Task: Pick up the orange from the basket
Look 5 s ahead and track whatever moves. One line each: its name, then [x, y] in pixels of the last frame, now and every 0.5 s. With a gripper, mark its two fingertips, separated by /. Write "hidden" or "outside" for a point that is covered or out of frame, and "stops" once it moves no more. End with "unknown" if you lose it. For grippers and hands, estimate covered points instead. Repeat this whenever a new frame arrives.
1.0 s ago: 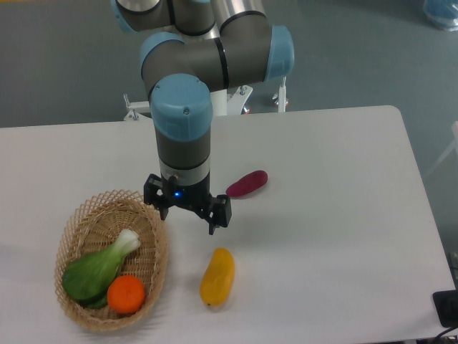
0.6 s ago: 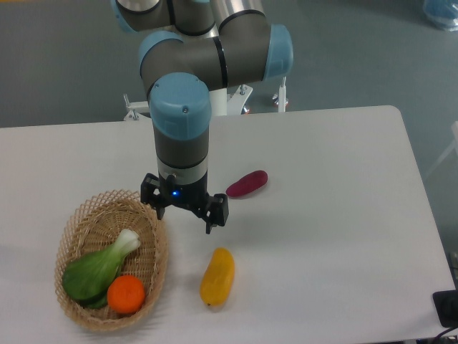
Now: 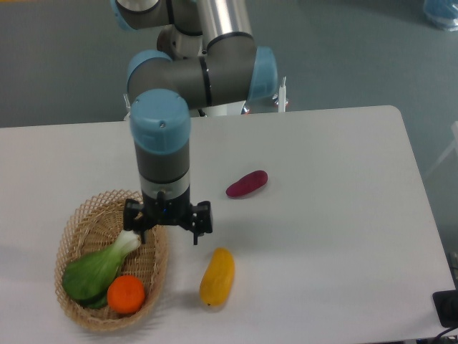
gripper: [193, 241]/[145, 239] [165, 251]/[117, 254] [149, 269]/[103, 274] [143, 289]/[99, 293] [146, 286]/[103, 290] [145, 288]/[102, 294] [147, 290]/[104, 295] [149, 291]/[107, 296] [147, 293]/[108, 298] [141, 294]/[109, 297] [136, 293]/[103, 293]

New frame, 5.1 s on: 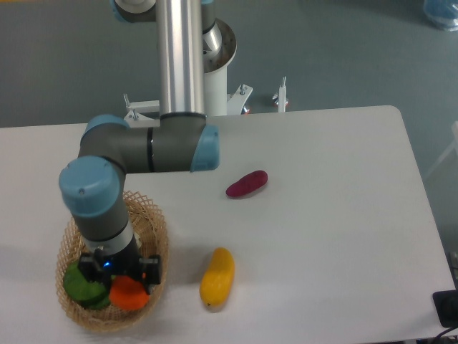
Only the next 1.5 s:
orange: [129, 291] [213, 262] [292, 219] [313, 191]
gripper: [141, 292]/[108, 290] [236, 260]/[202, 257] [309, 225]/[275, 218] [329, 195]/[296, 186]

